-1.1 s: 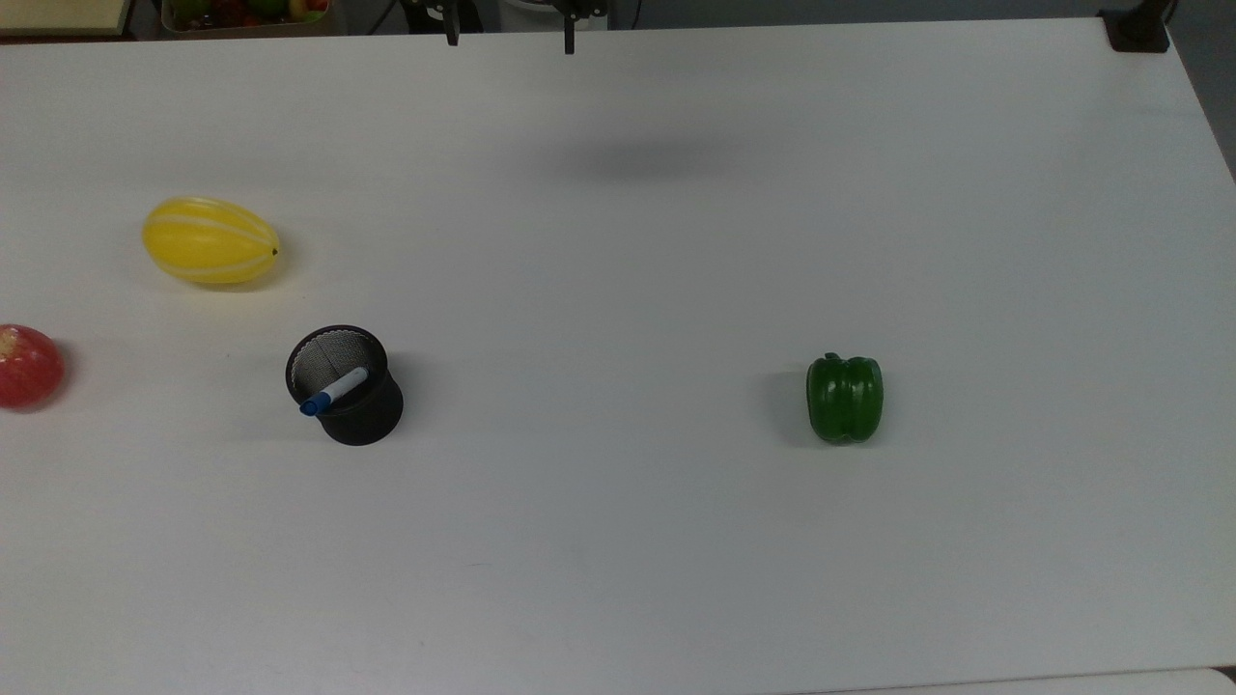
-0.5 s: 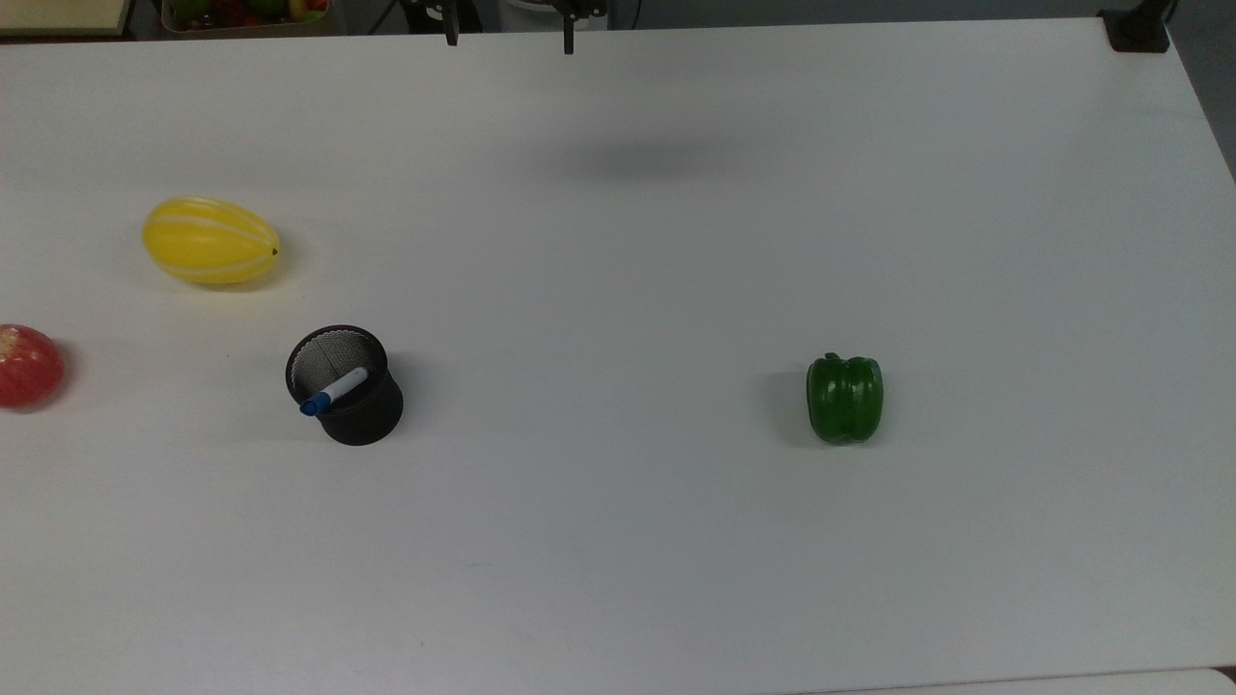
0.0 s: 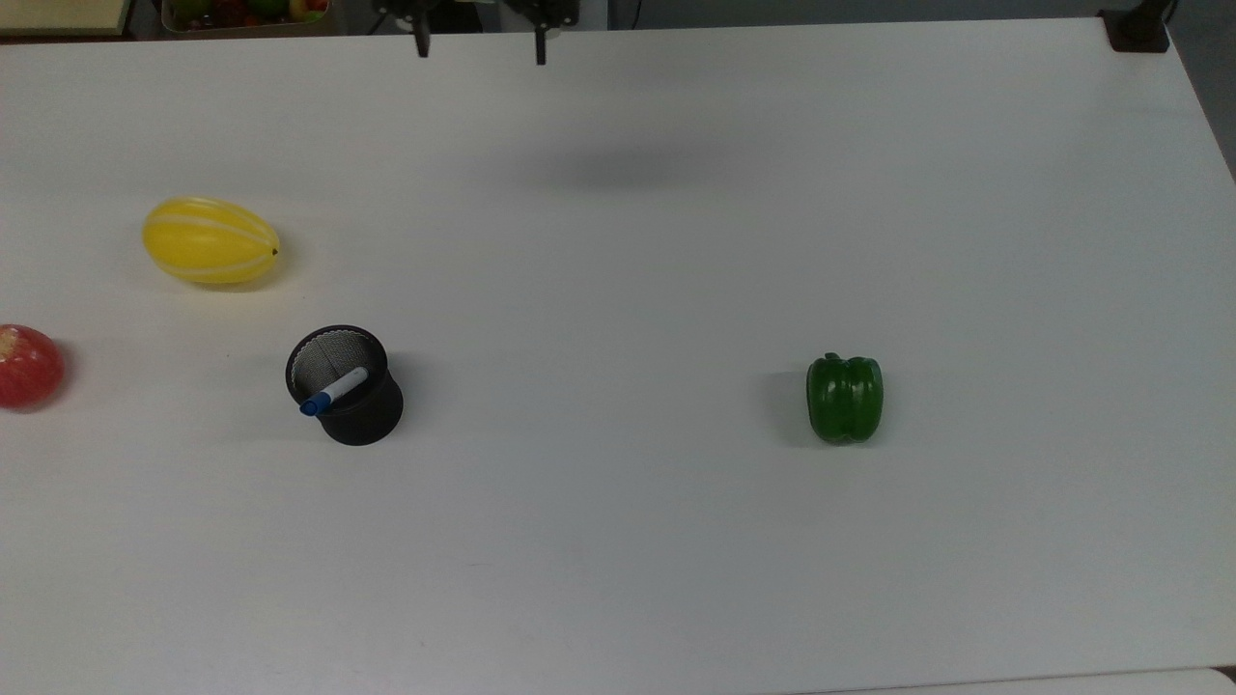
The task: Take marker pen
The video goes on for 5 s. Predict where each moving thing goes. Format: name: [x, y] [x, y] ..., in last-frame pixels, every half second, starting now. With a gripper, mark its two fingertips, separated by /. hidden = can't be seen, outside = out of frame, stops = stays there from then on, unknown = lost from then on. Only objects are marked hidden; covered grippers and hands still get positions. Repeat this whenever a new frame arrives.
white marker with blue cap: [336, 390] [336, 390] [336, 390] [336, 390] [334, 389] [325, 386] [324, 385] [310, 376] [275, 342] [360, 310] [494, 227]
gripper: [426, 53]/[533, 59] [340, 173]/[448, 184] [270, 286]/[375, 303] [251, 360]/[350, 379] [266, 402]/[341, 416] [294, 414]/[314, 418] [295, 414]/[315, 418] [272, 403]/[293, 407] [226, 348]/[250, 353] [319, 333]/[343, 337] [482, 249]/[504, 250]

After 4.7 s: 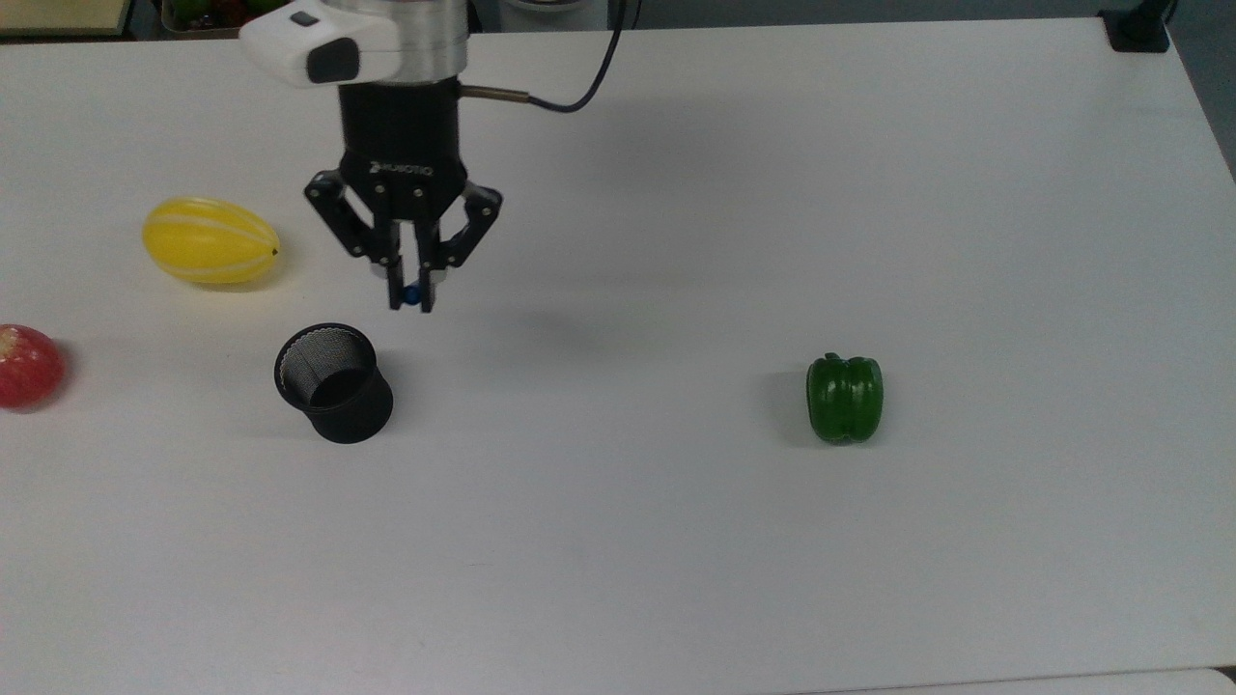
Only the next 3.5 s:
white marker with blue cap: [423, 282] [532, 198] [561, 184] [582, 228] [587, 263] [605, 273] stops
gripper: [395, 305]/[418, 307] [521, 224]/[542, 224] [554, 209]/[573, 209] [574, 268]/[592, 268] [568, 273]/[600, 272] [540, 267]/[628, 265] [524, 234]/[618, 233] [456, 51]/[562, 57]

